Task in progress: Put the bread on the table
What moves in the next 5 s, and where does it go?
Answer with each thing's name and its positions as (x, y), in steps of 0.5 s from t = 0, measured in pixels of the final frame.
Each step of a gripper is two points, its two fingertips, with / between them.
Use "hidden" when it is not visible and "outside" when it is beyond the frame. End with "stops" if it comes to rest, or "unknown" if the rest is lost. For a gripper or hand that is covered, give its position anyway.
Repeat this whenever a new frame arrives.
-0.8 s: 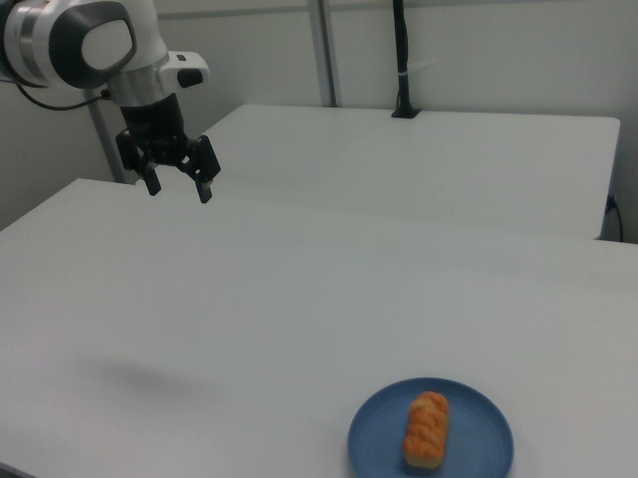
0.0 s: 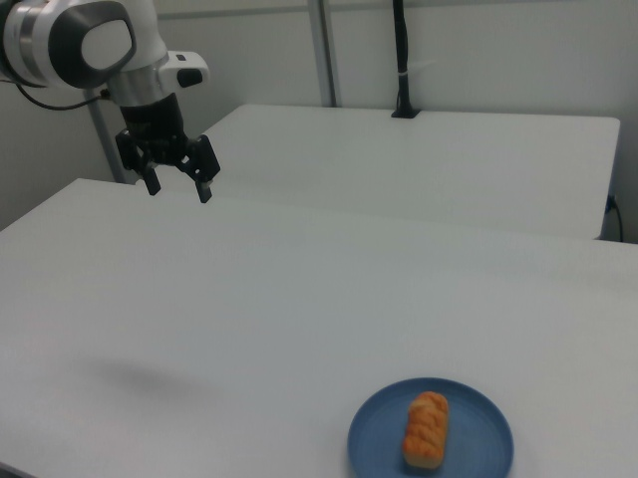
small bread loaf: (426, 430) (426, 430) (426, 430) (426, 430) (426, 430) (427, 431) (430, 432) (433, 416) (437, 347) (440, 279) (454, 275)
gripper: (206, 199)/(160, 192) (238, 202)/(187, 197) (321, 234)/(261, 234) (411, 326)/(348, 320) (447, 400)/(385, 388) (463, 428)/(402, 418) (459, 444)/(409, 436) (449, 443)/(422, 440) (458, 372)/(431, 368) (454, 290)/(429, 287) (469, 270)/(448, 269)

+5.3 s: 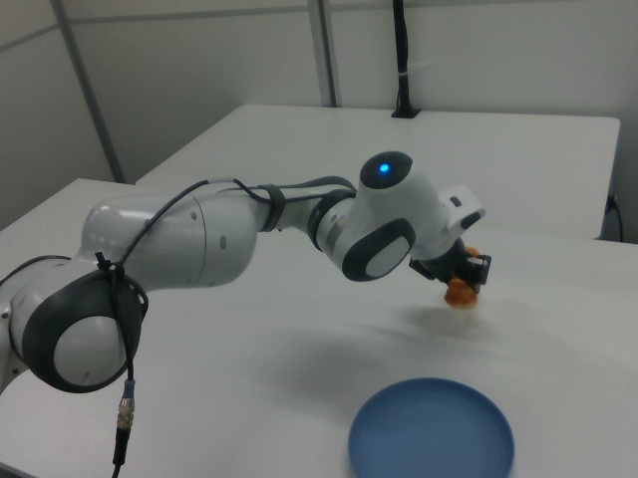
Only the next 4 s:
small bread loaf: (464, 278) (464, 286) stops
gripper: (478, 289)/(456, 287) (478, 298)/(454, 296) (486, 296)/(442, 292) (489, 279)/(443, 275) (458, 231)/(409, 219) (361, 207)/(315, 181) (243, 196)/(203, 175) (185, 216)/(143, 205) (207, 213)/(161, 207)

